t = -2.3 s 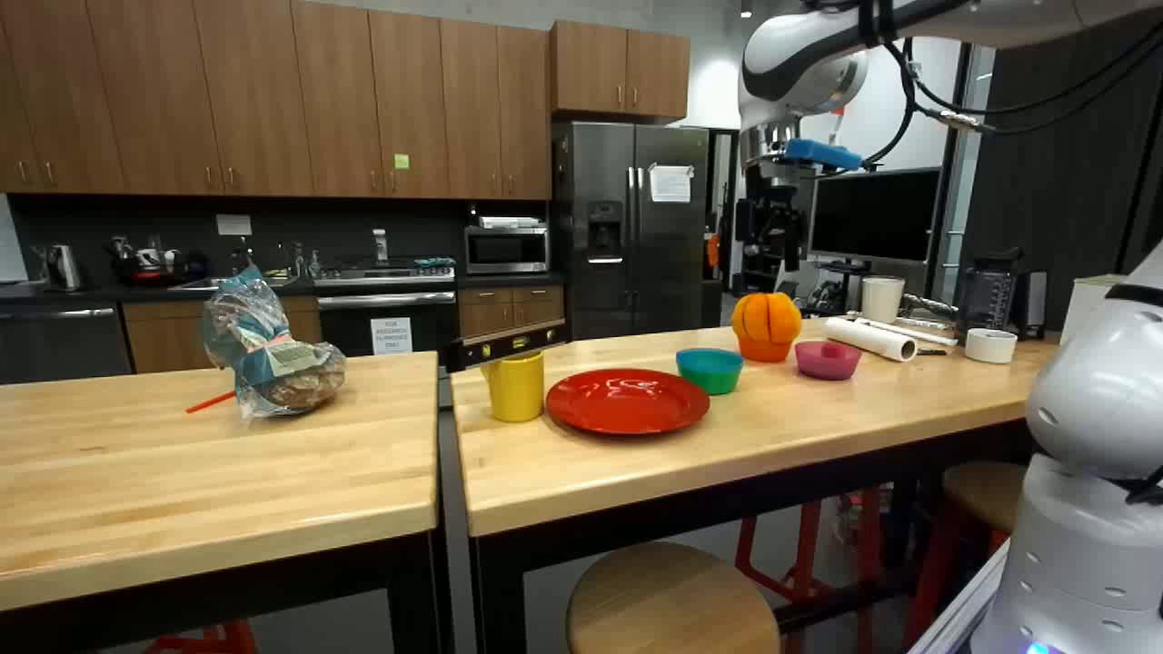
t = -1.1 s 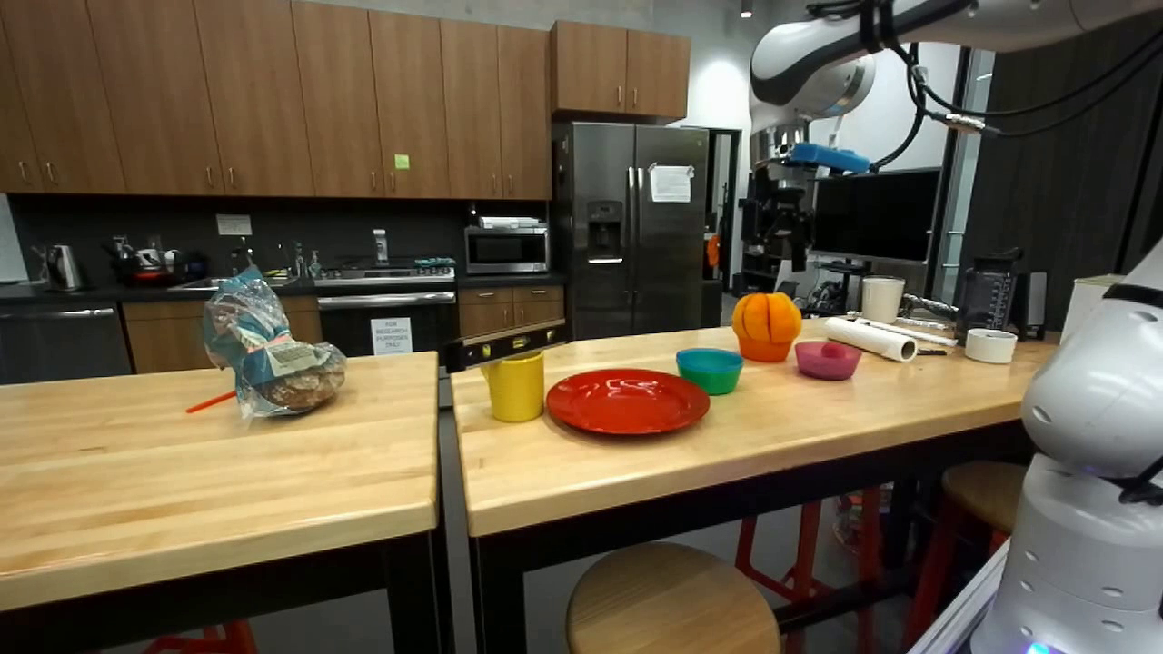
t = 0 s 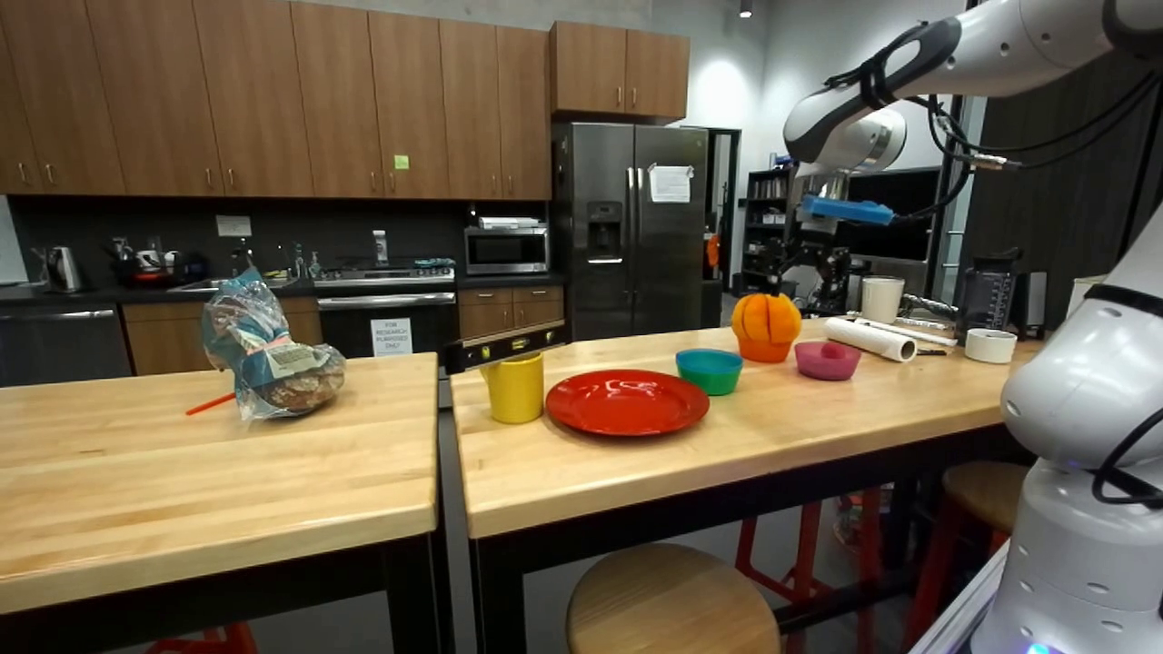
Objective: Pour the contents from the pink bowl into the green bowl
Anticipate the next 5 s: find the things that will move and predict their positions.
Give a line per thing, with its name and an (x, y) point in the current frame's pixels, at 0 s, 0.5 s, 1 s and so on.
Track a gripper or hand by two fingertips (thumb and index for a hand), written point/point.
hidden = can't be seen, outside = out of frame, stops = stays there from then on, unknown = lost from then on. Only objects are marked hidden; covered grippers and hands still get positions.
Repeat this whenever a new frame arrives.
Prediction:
pink bowl: (827, 360) (827, 360) (827, 360) (827, 360) (827, 360) (827, 361) (819, 362) (804, 362) (795, 365) stops
passerby's hand: outside outside outside outside (394, 351)/(382, 358) (663, 294)/(659, 302) outside outside outside outside outside
gripper: (822, 304)/(777, 299) (847, 318)/(799, 312) (873, 336)/(822, 330) (886, 351)/(834, 346) (876, 362)/(846, 359) (863, 363)/(860, 363) (856, 358)/(853, 358) (839, 351)/(836, 351) (821, 332)/(818, 332) (832, 329)/(814, 329) (843, 341)/(801, 340)

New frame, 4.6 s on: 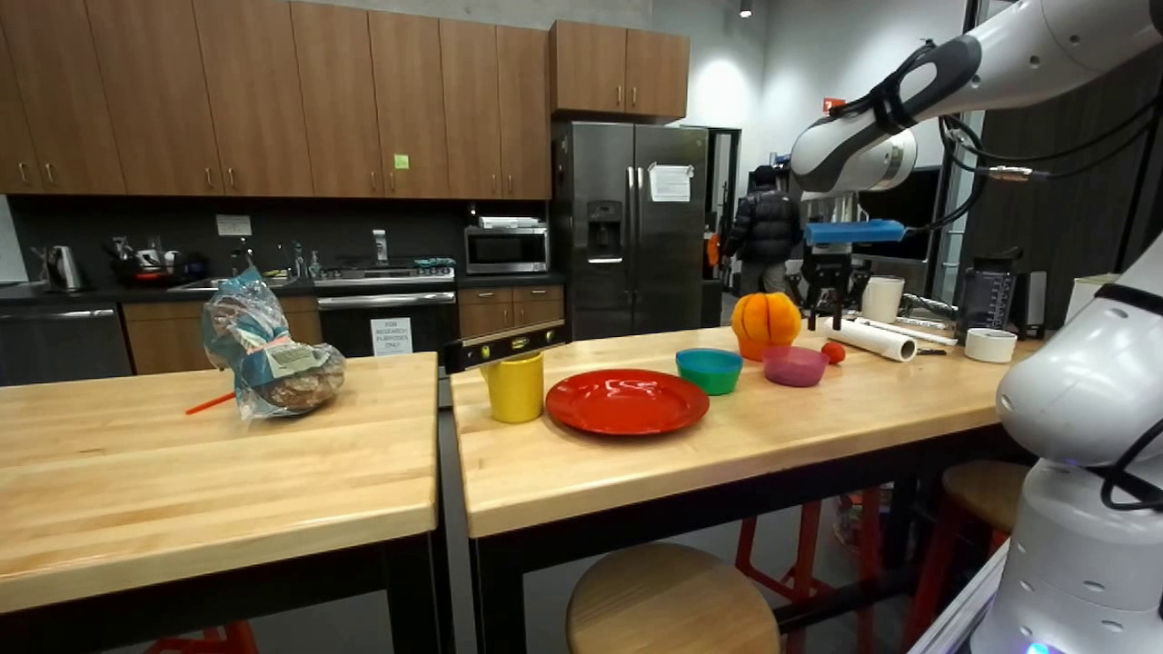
pink bowl: (794, 365) (794, 365) (794, 365) (794, 365) (787, 362) (780, 355) (775, 334) (770, 313) (761, 307) (749, 306) (740, 308)
small brown food pieces: hidden hidden hidden hidden hidden hidden hidden (769, 311) (761, 309) (751, 309) (741, 314)
gripper: (835, 331)/(813, 332) (846, 344)/(799, 342) (851, 360)/(802, 357) (848, 371)/(813, 368) (828, 372)/(822, 371) (813, 361)/(811, 360) (809, 335)/(807, 335) (803, 309)/(801, 309) (791, 301)/(789, 302) (780, 295)/(778, 296) (768, 294)/(766, 295)

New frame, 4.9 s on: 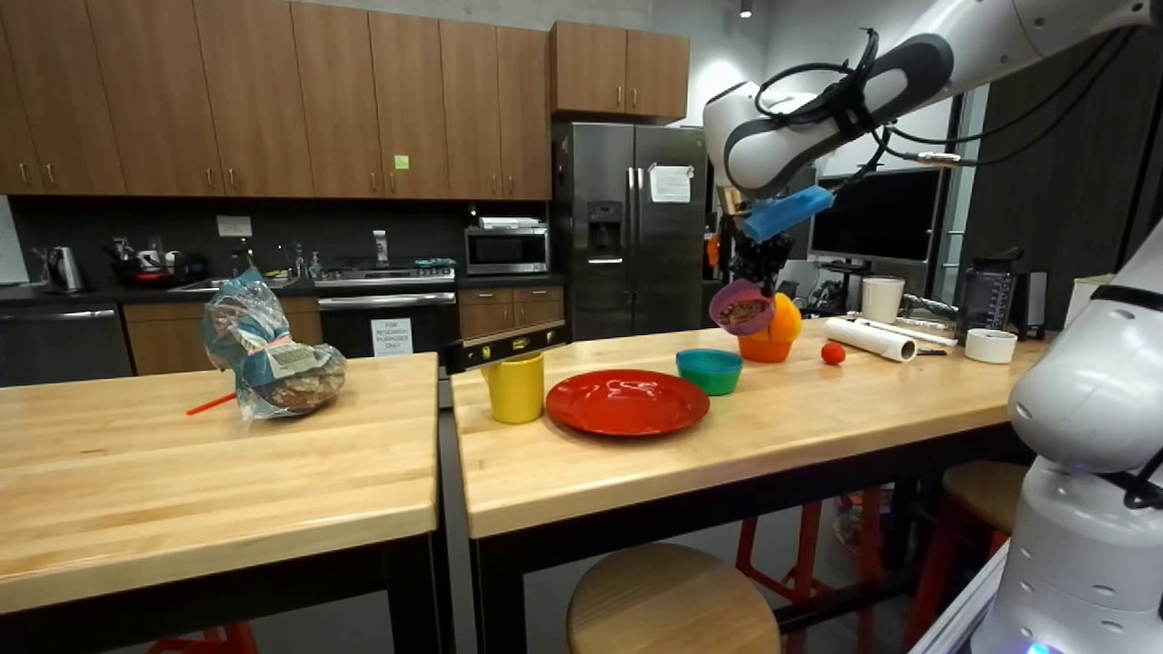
small brown food pieces: (743, 312) (736, 318) (734, 320) (732, 323) (729, 330) (725, 332) (721, 332) (720, 329) (718, 332) stops
gripper: (770, 294)/(768, 295) (763, 294)/(761, 295) (758, 293)/(756, 294) (754, 290)/(753, 291) (749, 291)/(748, 293) (745, 294)/(744, 296) (742, 285)/(741, 286) (741, 278)/(741, 280) (741, 277)/(741, 279) (738, 273)/(737, 275) (737, 268)/(736, 270)

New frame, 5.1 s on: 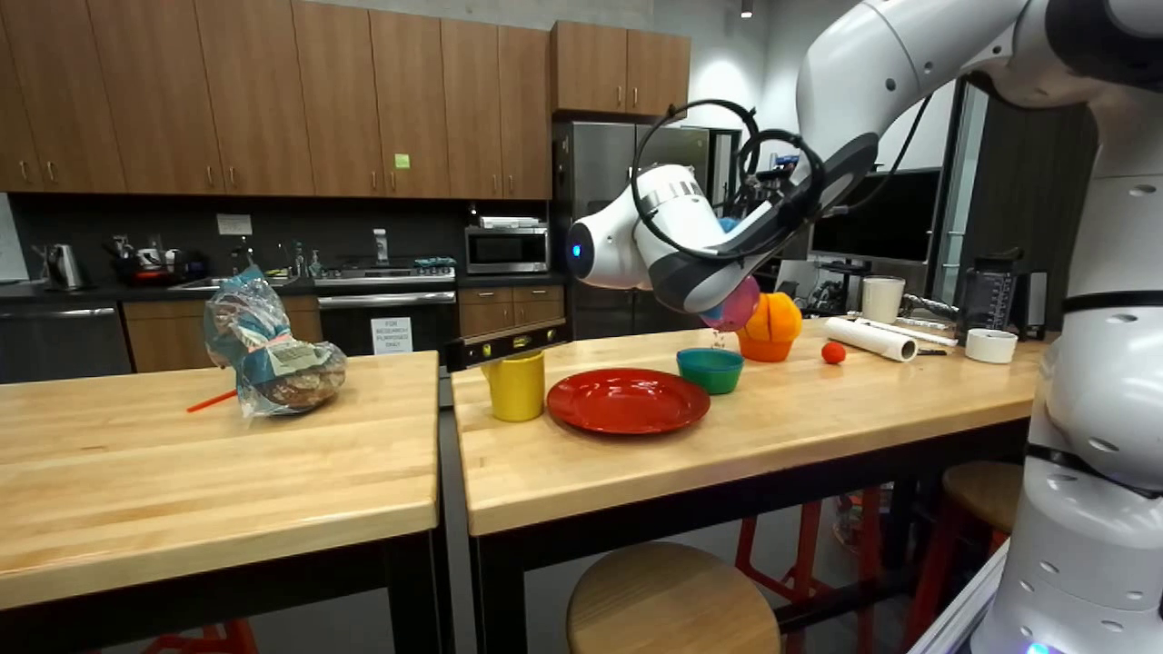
pink bowl: (727, 300) (728, 297) (726, 299) (721, 305) (727, 302) (732, 306) (738, 318) (753, 330) (763, 343) (768, 356) (773, 369)
gripper: (738, 267)/(737, 269) (736, 260)/(735, 262) (731, 265)/(731, 268) (730, 272)/(730, 274) (746, 275)/(745, 277) (761, 287)/(759, 289) (767, 314)/(765, 314) (783, 329)/(781, 329) (797, 343)/(795, 343) (803, 356)/(801, 356) (807, 365)/(801, 365)

